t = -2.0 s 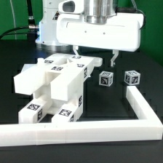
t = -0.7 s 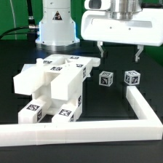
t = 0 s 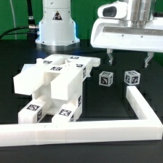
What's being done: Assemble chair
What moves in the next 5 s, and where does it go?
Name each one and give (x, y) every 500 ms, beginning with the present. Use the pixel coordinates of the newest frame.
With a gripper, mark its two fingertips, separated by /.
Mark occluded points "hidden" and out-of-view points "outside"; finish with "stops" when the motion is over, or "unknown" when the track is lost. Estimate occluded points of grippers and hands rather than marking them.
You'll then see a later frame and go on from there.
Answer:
white tagged cube nut: (132, 78) (132, 78) (132, 78) (133, 78) (134, 78) (134, 78) (132, 72) (129, 52) (124, 42) (109, 40) (93, 38)
gripper: (116, 65)/(142, 67) (123, 65)/(147, 66) (122, 67)/(146, 66) (129, 71)/(152, 70) (126, 78)/(148, 77) (129, 79)/(139, 78) (128, 78)/(137, 77) (122, 49)/(133, 49) (119, 44)/(130, 44) (92, 39)/(105, 38) (87, 40)/(100, 39)

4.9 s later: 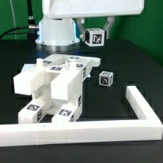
white tagged cube nut: (95, 37) (84, 40) (74, 43) (69, 48) (69, 49) (70, 51) (71, 55) (72, 58) (70, 60) stops
white chair assembly: (58, 85) (58, 85) (58, 85) (58, 85) (58, 85) (58, 85) (58, 85) (57, 85) (55, 85) stops
gripper: (88, 40)/(101, 39) (68, 45)/(81, 44) (64, 47)/(78, 46) (61, 50)/(75, 50) (59, 51)/(74, 50) (61, 52)/(76, 51) (65, 57)/(79, 56) (64, 60)/(78, 59) (62, 65)/(77, 64) stops

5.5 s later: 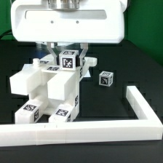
white tagged cube nut: (69, 60) (69, 60) (69, 60) (70, 60) (71, 61) (73, 61) (74, 61) (75, 61) stops
white chair assembly: (55, 85) (55, 85) (55, 85) (55, 85) (56, 85) (57, 85) (58, 85) stops
gripper: (62, 65)/(76, 65) (64, 64)/(75, 66) (66, 63)/(74, 66) (68, 63)/(73, 67) (71, 63)/(72, 67) (74, 63)/(72, 68) (78, 63)/(73, 68) (78, 61)/(74, 70) (71, 60)/(81, 70) (66, 61)/(89, 68) (61, 62)/(91, 66)

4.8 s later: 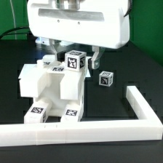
gripper: (63, 61)/(91, 67) (63, 64)/(85, 66) (67, 64)/(80, 65) (69, 64)/(80, 66) (71, 63)/(78, 67) (74, 63)/(77, 67) (77, 63)/(77, 67) (81, 63)/(77, 67) (82, 60)/(76, 70) (75, 60)/(83, 71) (68, 61)/(90, 69)

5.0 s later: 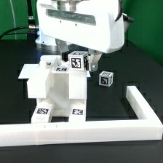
white tagged cube nut: (78, 61) (78, 60) (77, 60) (77, 60) (78, 61) (80, 61) (81, 61) (83, 61) (87, 62) stops
white chair assembly: (61, 86) (61, 86) (60, 86) (60, 86) (61, 86) (62, 86) (64, 86) (66, 86) (69, 86) stops
gripper: (68, 61)/(90, 69) (62, 62)/(92, 67) (70, 64)/(83, 65) (71, 63)/(82, 66) (73, 63)/(81, 67) (77, 63)/(79, 68) (80, 63)/(79, 68) (85, 63)/(79, 68) (89, 63)/(83, 68) (85, 59)/(83, 70) (77, 59)/(89, 69)

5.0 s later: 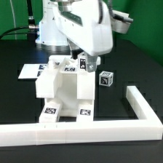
white tagged cube nut: (87, 62) (87, 62) (87, 62) (87, 61) (85, 61) (85, 61) (87, 62) (88, 62) (90, 62) (93, 62) (93, 62)
white chair assembly: (69, 86) (69, 86) (69, 86) (69, 86) (67, 85) (67, 85) (68, 86) (70, 86) (73, 85) (75, 85) (75, 85)
gripper: (77, 59)/(89, 69) (72, 60)/(95, 67) (67, 60)/(97, 65) (70, 61)/(99, 65) (78, 61)/(90, 64) (80, 61)/(89, 65) (83, 61)/(87, 66) (88, 61)/(87, 66) (93, 61)/(88, 66) (94, 57)/(87, 69) (89, 57)/(92, 69)

